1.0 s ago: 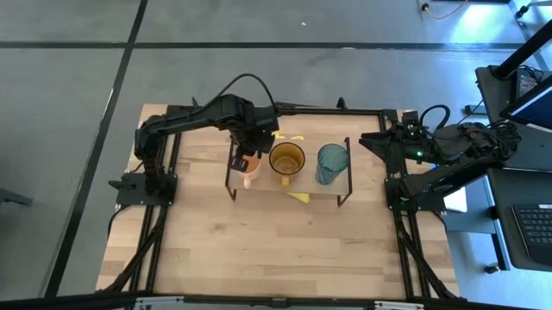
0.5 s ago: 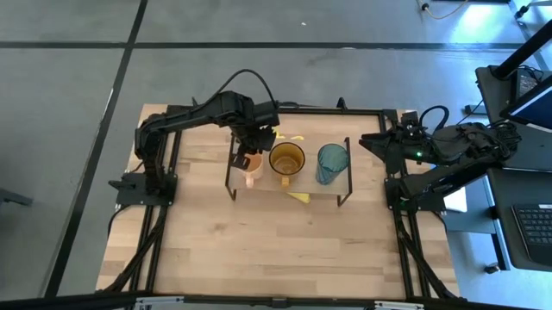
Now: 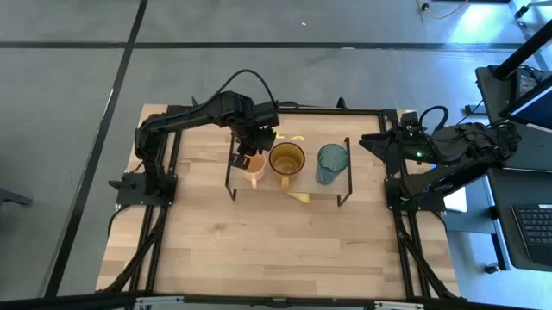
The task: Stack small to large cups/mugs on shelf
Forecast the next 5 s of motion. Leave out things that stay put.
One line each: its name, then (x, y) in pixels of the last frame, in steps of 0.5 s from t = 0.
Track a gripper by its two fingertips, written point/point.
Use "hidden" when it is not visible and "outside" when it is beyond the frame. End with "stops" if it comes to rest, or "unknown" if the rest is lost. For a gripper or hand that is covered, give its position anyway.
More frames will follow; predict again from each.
robot's left gripper: (257, 149)/(255, 153) (262, 133)/(261, 137) (256, 148)/(255, 153) (244, 176)/(242, 181) (214, 187)/(211, 192) (204, 170)/(203, 174) (210, 166)/(210, 169) (209, 167)/(210, 170) (209, 168)/(210, 171) (209, 172)/(210, 176) (209, 172)/(210, 176)
robot's right gripper: (359, 142)/(362, 137) (360, 139)/(363, 133) (399, 151)/(389, 143) (404, 185)/(391, 175) (410, 193)/(399, 183) (427, 174)/(418, 164) (413, 178)/(406, 168) (399, 192)/(391, 182) (386, 203)/(378, 194) (360, 216)/(354, 207) (357, 214)/(352, 205)

